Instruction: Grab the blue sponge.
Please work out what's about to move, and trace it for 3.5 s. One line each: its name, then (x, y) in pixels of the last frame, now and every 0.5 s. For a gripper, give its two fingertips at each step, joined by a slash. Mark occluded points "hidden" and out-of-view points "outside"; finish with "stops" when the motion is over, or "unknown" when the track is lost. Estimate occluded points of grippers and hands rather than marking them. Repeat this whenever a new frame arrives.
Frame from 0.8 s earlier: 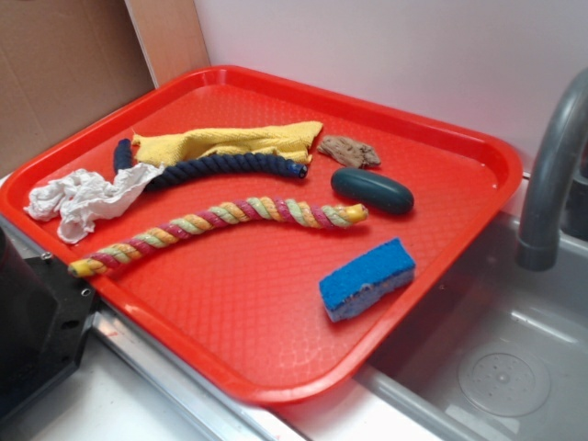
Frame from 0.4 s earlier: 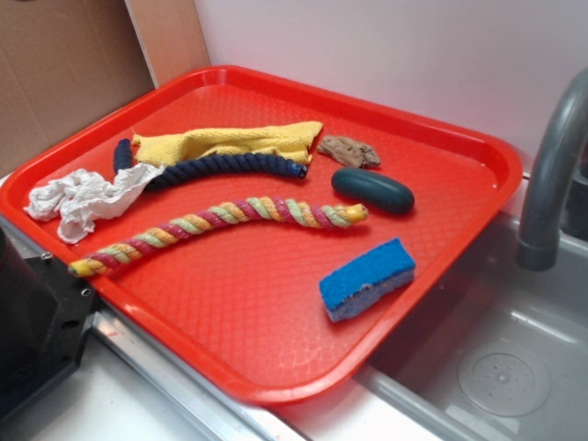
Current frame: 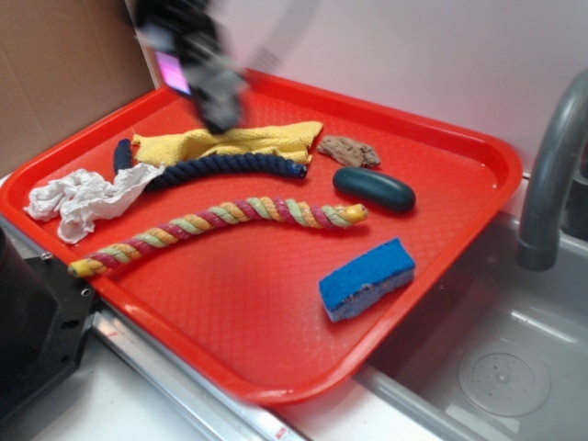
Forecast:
blue sponge: (367, 280) (367, 280) (367, 280) (367, 280) (370, 280) (377, 263) (342, 204) (226, 80)
robot's right gripper: (190, 114)/(217, 140) (311, 174)/(319, 219) (333, 220)/(344, 272) (357, 263)/(355, 328) (369, 277)/(359, 339) (364, 266)/(356, 320) (348, 254)/(349, 292) (222, 132)/(242, 155)

